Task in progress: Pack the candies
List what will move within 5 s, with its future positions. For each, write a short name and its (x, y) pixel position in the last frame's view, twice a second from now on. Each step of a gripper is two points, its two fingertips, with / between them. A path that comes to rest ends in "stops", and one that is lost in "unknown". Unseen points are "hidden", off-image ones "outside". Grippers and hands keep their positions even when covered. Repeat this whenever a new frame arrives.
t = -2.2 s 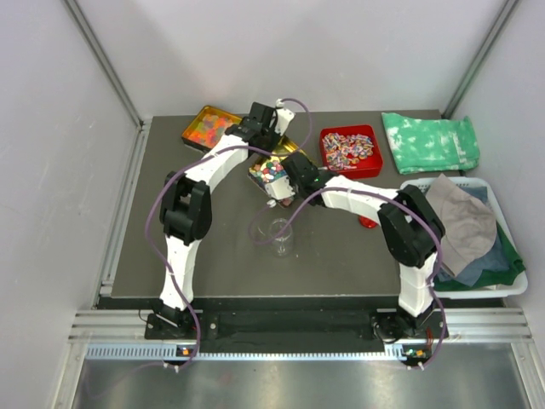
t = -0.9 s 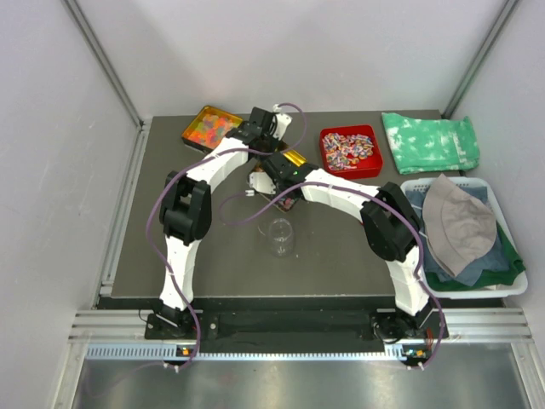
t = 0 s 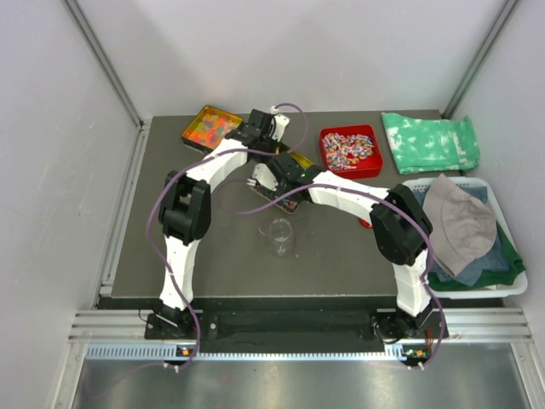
clear plastic scoop: hidden hidden hidden (276, 187) (286, 192) (295, 198) (300, 213) (299, 223) (295, 225) hidden hidden
robot's left gripper: (267, 161)/(267, 161) (267, 160)/(267, 160) (266, 160)/(266, 160) (265, 159)/(265, 159) (261, 160)/(261, 160) (262, 166)/(262, 166) (258, 163)/(273, 169) (243, 156)/(265, 163) (229, 154)/(252, 161) (226, 157)/(249, 163) (226, 157)/(249, 163)
robot's right gripper: (297, 191)/(298, 190) (300, 188)/(300, 187) (303, 188)/(303, 187) (310, 192)/(311, 191) (320, 192)/(321, 191) (319, 204)/(319, 203) (330, 214)/(330, 213) (334, 222)/(334, 220) (331, 216)/(331, 215) stops

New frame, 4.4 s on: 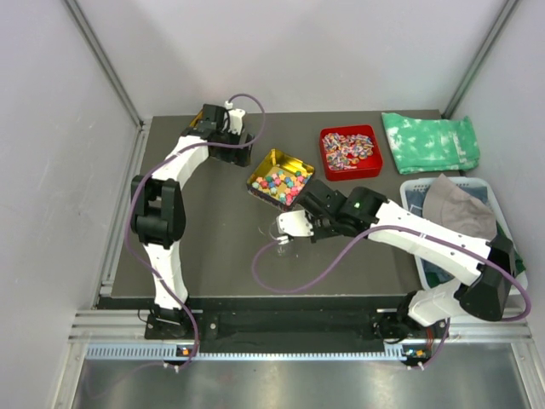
robot's left gripper: (226, 157)/(249, 163) (226, 157)/(249, 163) (225, 157)/(248, 163) (225, 157)/(248, 163) (225, 157)/(248, 163) (225, 157)/(248, 163) (225, 157)/(247, 163) (225, 157)/(248, 164) (239, 160)/(260, 169) (239, 156)/(261, 164) (248, 148)/(268, 155)
robot's right gripper: (331, 219)/(331, 218) (331, 216)/(331, 215) (329, 213)/(329, 212) (330, 212)/(329, 210) (328, 210)/(328, 209) (326, 212)/(326, 211) (326, 211)/(325, 210) (326, 211)/(326, 210) (340, 178)/(340, 177) stops

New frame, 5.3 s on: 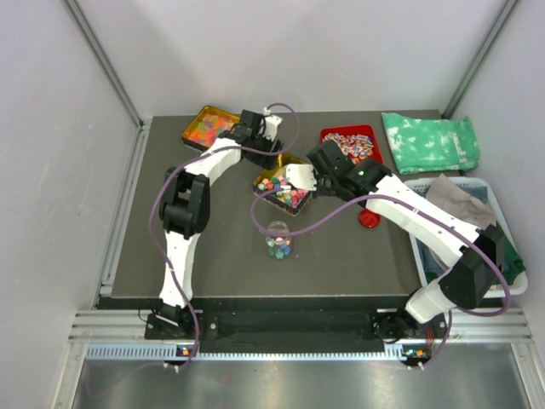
clear plastic scoop: (298, 187) (295, 189) (293, 187) (291, 183) (292, 180) (294, 178) (297, 176) (302, 179) (301, 185) (297, 187) (291, 185)
robot's left gripper: (259, 159)/(275, 167) (262, 159)/(274, 165) (271, 150)/(288, 159) (278, 154)/(292, 163) (281, 158)/(294, 167) (284, 159)/(297, 168) (265, 147)/(282, 155) (261, 159)/(275, 167) (262, 167)/(269, 171) (269, 164)/(270, 164) (272, 164)/(272, 164)
robot's right gripper: (339, 177)/(339, 176) (340, 182)/(340, 181) (332, 182)/(332, 181) (330, 177)/(330, 176) (324, 173)/(325, 172) (323, 174)/(323, 173) (331, 170)/(332, 169) (341, 169)/(341, 168) (344, 174)/(344, 173) (339, 173)/(339, 172) (333, 166)/(333, 165)

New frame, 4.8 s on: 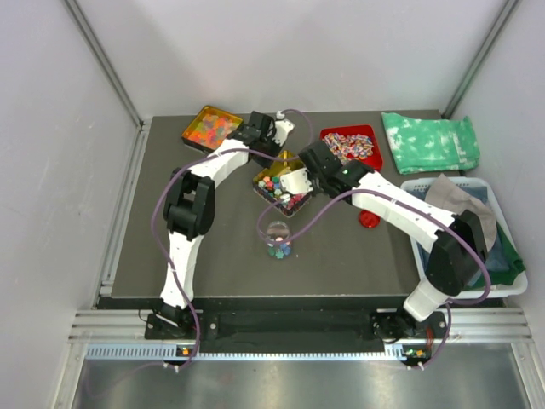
robot's right gripper: (334, 167)/(333, 166) (331, 166)/(330, 165) (329, 165)/(328, 164) (331, 166)/(330, 165) (327, 162)/(326, 161) (330, 164)/(330, 163) (329, 163)/(328, 162) (327, 171)/(327, 170) (326, 173)/(326, 172) (318, 181)/(317, 180) (312, 185)/(312, 184)

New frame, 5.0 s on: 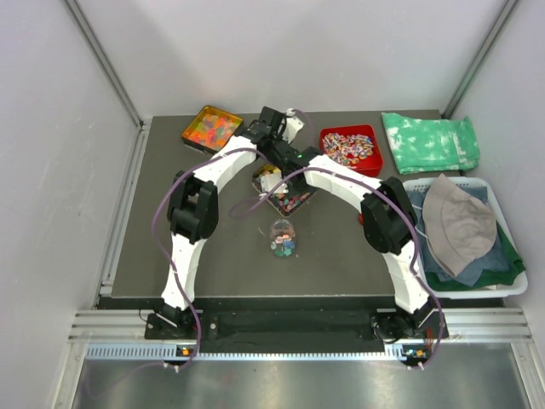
gold tin of colorful candies: (285, 183) (277, 181) (273, 180) (272, 180) (270, 179) (269, 179) (272, 181) (275, 183) stops
robot's left gripper: (274, 159)/(274, 159) (265, 159)/(265, 159) (260, 157)/(260, 157) (259, 158)/(259, 158) (257, 156)/(257, 156) (258, 160)/(258, 160) (261, 160)/(261, 160) (264, 160)/(264, 160) (265, 158)/(267, 159) (260, 154)/(266, 159) (253, 148)/(258, 153)
robot's right gripper: (312, 185)/(312, 184) (305, 189)/(305, 188) (297, 186)/(297, 185) (293, 186)/(293, 185) (284, 184)/(284, 183) (284, 189)/(284, 188) (286, 189)/(286, 188) (290, 184)/(290, 183) (292, 185)/(292, 184) stops

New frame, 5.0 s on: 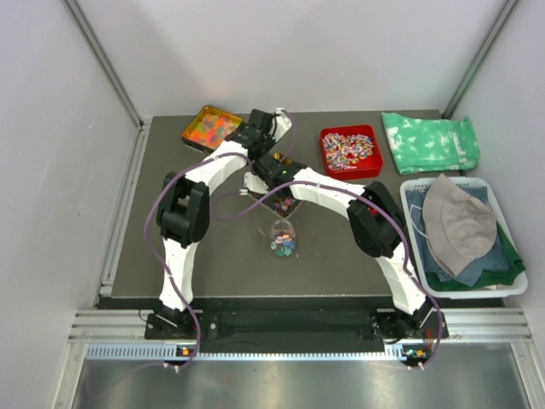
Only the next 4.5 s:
clear plastic scoop: hidden hidden hidden hidden hidden (270, 184) (279, 178) (295, 182) (298, 197) (298, 217)
robot's left gripper: (253, 148)/(258, 153) (241, 142)/(245, 147) (239, 143)/(243, 148) (239, 146)/(243, 150) (239, 149)/(244, 153) (239, 147)/(244, 150) (231, 148)/(236, 150) (226, 156)/(232, 157) (224, 163)/(230, 165) (221, 170)/(226, 172)
robot's right gripper: (294, 186)/(294, 185) (294, 187)/(294, 186) (295, 185)/(295, 185) (298, 178)/(299, 177) (296, 178)/(296, 177) (298, 186)/(299, 185) (303, 183)/(303, 182) (320, 190)/(320, 189) (332, 209)/(332, 208) (339, 217)/(339, 216)

